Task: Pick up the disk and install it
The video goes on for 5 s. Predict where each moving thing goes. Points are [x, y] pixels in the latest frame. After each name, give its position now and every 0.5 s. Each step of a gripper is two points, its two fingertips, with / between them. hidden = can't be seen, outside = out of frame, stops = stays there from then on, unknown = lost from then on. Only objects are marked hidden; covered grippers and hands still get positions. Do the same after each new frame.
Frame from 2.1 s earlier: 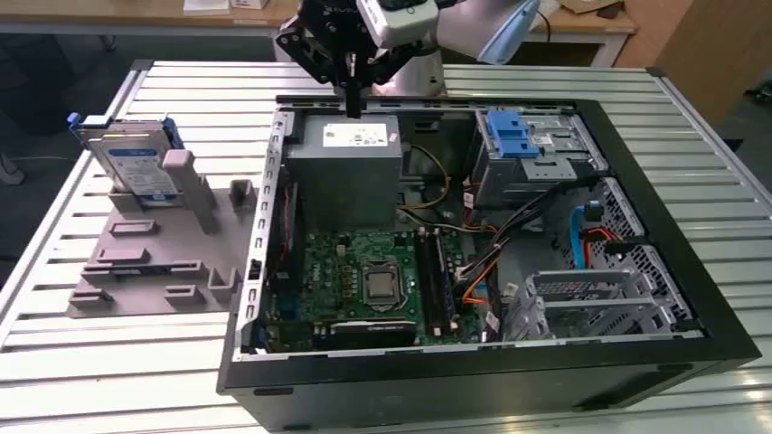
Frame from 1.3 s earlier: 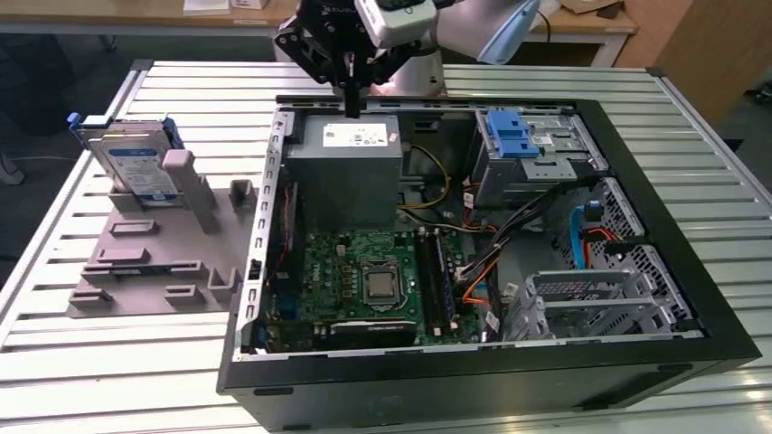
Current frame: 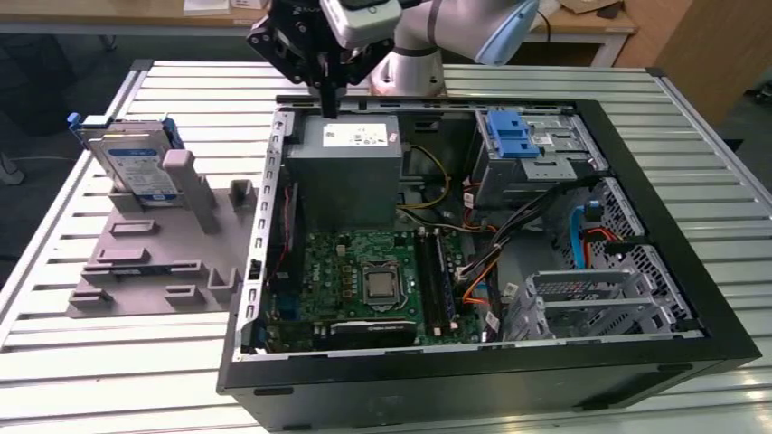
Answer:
gripper: [334, 114]/[333, 114] [332, 114]/[331, 114] [330, 114]/[329, 114] [329, 114]/[328, 114] [328, 114]/[327, 114] [327, 114]/[327, 114] [326, 114]/[325, 114] [324, 114]/[323, 114] [319, 115]/[318, 115] [318, 115]/[317, 115] [312, 116]/[311, 115]

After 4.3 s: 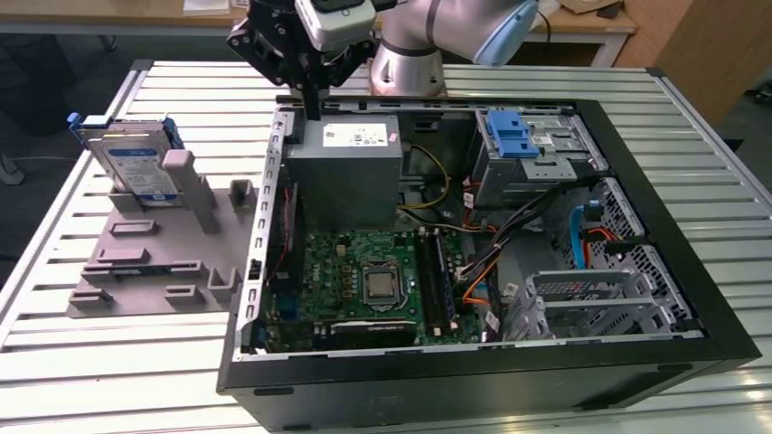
gripper: [318, 115]/[318, 115] [315, 116]/[314, 116] [307, 115]/[306, 115] [300, 115]/[300, 115] [300, 115]/[299, 115] [298, 115]/[298, 115] [296, 115]/[295, 115] [293, 115]/[292, 115] [291, 115]/[290, 115] stops

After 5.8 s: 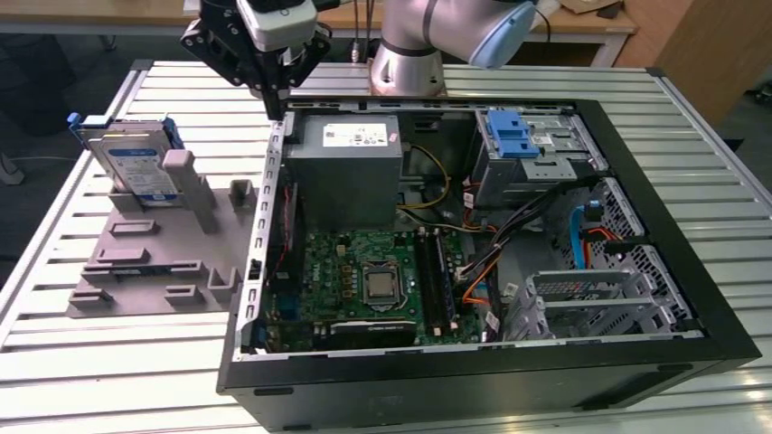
gripper: [281, 116]/[281, 116] [279, 116]/[278, 116] [270, 116]/[269, 116] [268, 116]/[267, 116] [266, 116]/[265, 116] [265, 116]/[264, 116] [263, 116]/[262, 116] stops

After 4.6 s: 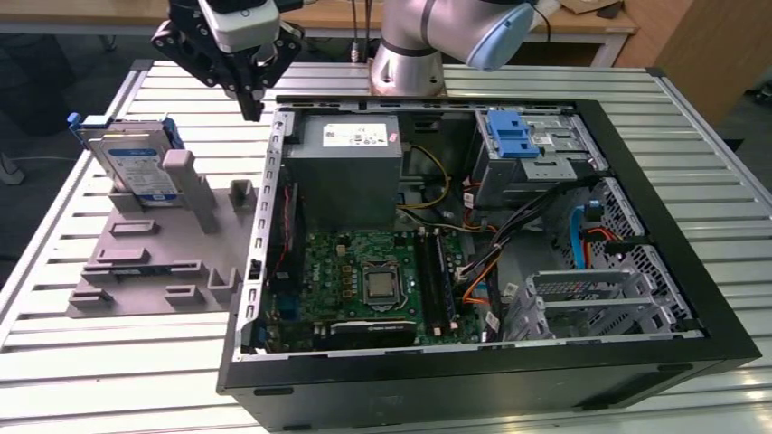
gripper: [258, 116]/[258, 116] [256, 116]/[256, 116] [254, 116]/[253, 116] [251, 116]/[250, 116] [248, 116]/[248, 116] [241, 117]/[240, 117] [234, 117]/[233, 117] [233, 117]/[233, 117] [229, 115]/[229, 115] [225, 109]/[225, 109] [221, 108]/[220, 108]

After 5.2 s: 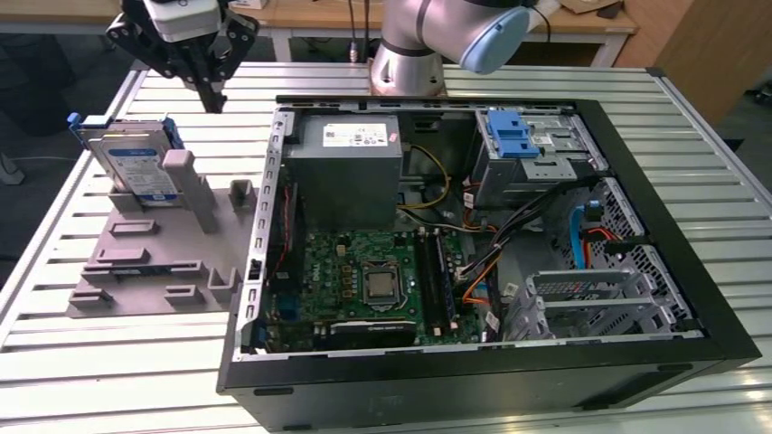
gripper: [220, 108]/[220, 108] [219, 108]/[219, 108] [218, 108]/[217, 108] [216, 108]/[216, 108] [215, 108]/[215, 108] [213, 108]/[213, 108] [210, 107]/[209, 107] [204, 103]/[203, 103] [192, 99]/[191, 99] stops

